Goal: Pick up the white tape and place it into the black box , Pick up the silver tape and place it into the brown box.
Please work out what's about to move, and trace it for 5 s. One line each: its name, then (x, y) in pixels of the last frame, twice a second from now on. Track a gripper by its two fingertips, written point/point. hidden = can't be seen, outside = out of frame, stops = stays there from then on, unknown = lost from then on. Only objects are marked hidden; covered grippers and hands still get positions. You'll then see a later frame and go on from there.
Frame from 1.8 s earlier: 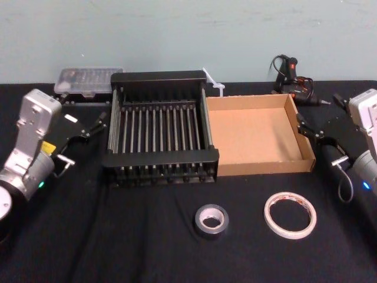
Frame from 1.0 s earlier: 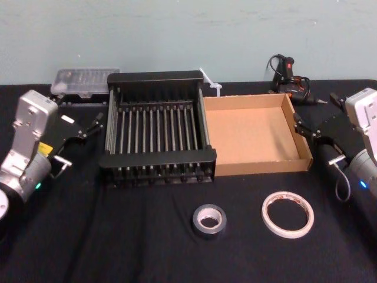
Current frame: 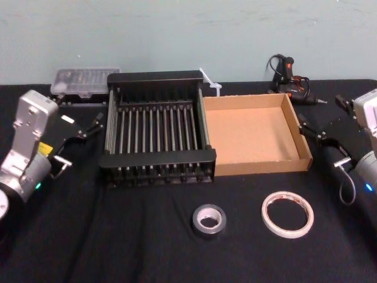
robot's right gripper: (304, 115)/(338, 99) (307, 122)/(342, 107) (310, 133)/(345, 118) (303, 147)/(336, 131) (304, 163)/(335, 146) (298, 183)/(328, 166) (297, 194)/(326, 176) (295, 201)/(323, 184) (292, 203)/(320, 188) stops

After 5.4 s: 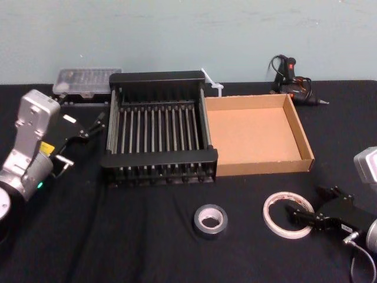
white tape roll: (289, 215) (289, 215) (290, 214) (291, 214) (291, 209) (289, 201) (290, 190) (291, 177) (288, 164) (275, 150) (257, 134)
robot's right gripper: (291, 205)/(319, 189) (294, 203)/(316, 190) (301, 200)/(310, 194) (305, 199)/(309, 197) (305, 197)/(308, 195) (304, 186)/(307, 184) (305, 175)/(308, 173) (308, 161)/(312, 159) (305, 149)/(308, 147) (290, 133)/(293, 131) (270, 118)/(273, 116)

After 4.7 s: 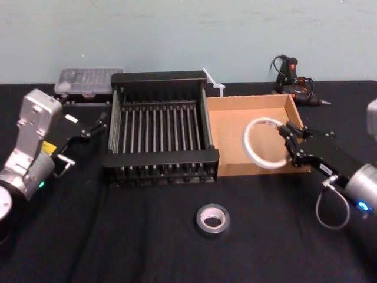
white tape roll: (267, 143) (250, 129) (232, 116) (216, 108) (198, 105) (180, 102) (169, 103) (169, 105) stops
robot's right gripper: (282, 127)/(285, 125) (264, 113)/(267, 111) (246, 101)/(249, 100) (229, 93)/(232, 91) (210, 87)/(214, 85) (192, 85)/(195, 83) (183, 86)/(186, 84) (183, 91)/(186, 89) stops

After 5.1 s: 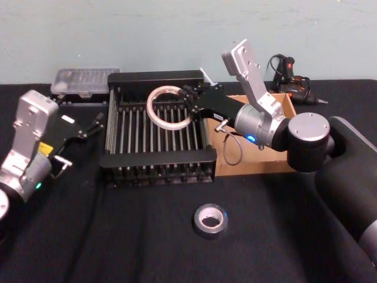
white tape roll: (170, 108) (176, 136) stops
robot's right gripper: (183, 91)/(186, 89) (178, 94)/(189, 86) (172, 98)/(194, 81) (170, 99)/(195, 79) (171, 96)/(197, 76) (175, 102)/(201, 82) (181, 117)/(208, 96) (183, 118)/(210, 97) (182, 118)/(209, 97) (184, 120)/(211, 99) (193, 140)/(219, 116)

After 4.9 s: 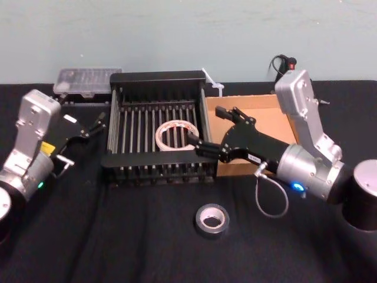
robot's right gripper: (190, 135)/(216, 112) (205, 158)/(230, 132) (212, 185)/(237, 158) (212, 204)/(236, 177) (216, 210)/(239, 183) (213, 214)/(235, 189) (210, 216)/(231, 190) (209, 217)/(230, 191) (207, 217)/(228, 192) (207, 217)/(228, 192) (210, 213)/(225, 195)

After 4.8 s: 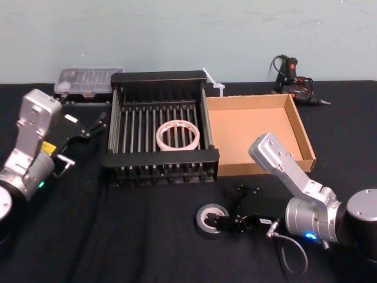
silver tape roll: (211, 221) (215, 219) (217, 218) (217, 218) (213, 215) (212, 202) (212, 186) (214, 173) (229, 156) (248, 140) (263, 133)
robot's right gripper: (209, 215)/(227, 193) (214, 209)/(222, 199) (217, 206)/(221, 202) (217, 206)/(221, 202) (214, 204)/(218, 199) (210, 194)/(214, 189) (216, 172)/(220, 167) (220, 161)/(224, 156) (234, 143)/(240, 139) (259, 129)/(265, 126) (276, 124)/(282, 121)

